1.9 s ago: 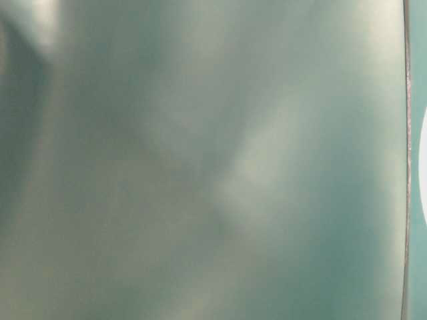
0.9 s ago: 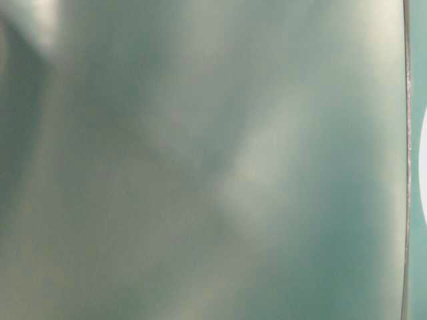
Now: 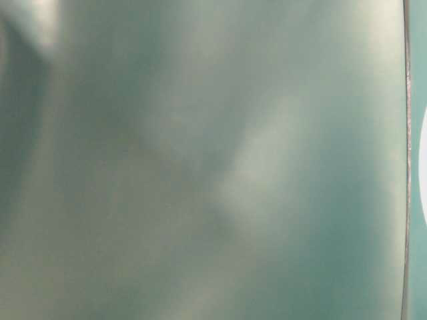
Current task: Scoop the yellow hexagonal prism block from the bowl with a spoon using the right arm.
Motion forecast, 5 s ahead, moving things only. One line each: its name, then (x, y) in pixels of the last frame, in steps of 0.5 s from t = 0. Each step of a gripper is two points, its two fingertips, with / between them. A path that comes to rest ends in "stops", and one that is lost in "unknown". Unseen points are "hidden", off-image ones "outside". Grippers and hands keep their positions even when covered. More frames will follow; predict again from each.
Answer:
red plastic spoon: hidden hidden hidden hidden hidden hidden hidden (401, 55) (409, 58) (413, 70) (411, 92)
robot's right gripper: outside outside outside outside outside outside outside (374, 32)/(374, 38) outside/(422, 76) outside outside

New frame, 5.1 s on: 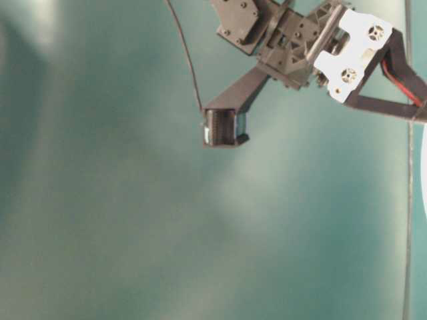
red plastic spoon: (411, 96) (404, 115) (402, 151) (401, 94) (414, 69) hidden hidden hidden (424, 160) (422, 167) (419, 170)
robot's right gripper: outside (425, 143)/(415, 138) (379, 146)/(375, 141) (364, 71)/(369, 66) (421, 54)/(419, 49) outside (425, 135)/(420, 123) (410, 157)/(408, 143) (400, 171)/(399, 157) (397, 177)/(396, 163) (394, 181)/(393, 166)

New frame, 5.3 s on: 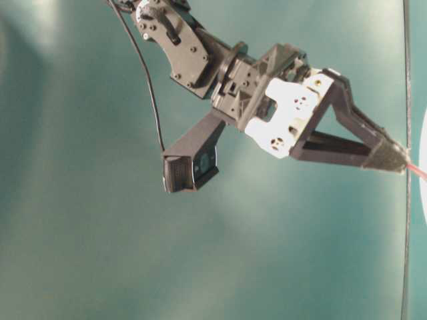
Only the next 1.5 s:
red plastic spoon: (418, 171) (357, 153) (296, 134) (248, 120)
robot's right gripper: (389, 176)/(390, 162) (301, 146)/(310, 138) (215, 81)/(231, 82) (216, 78)/(231, 80)

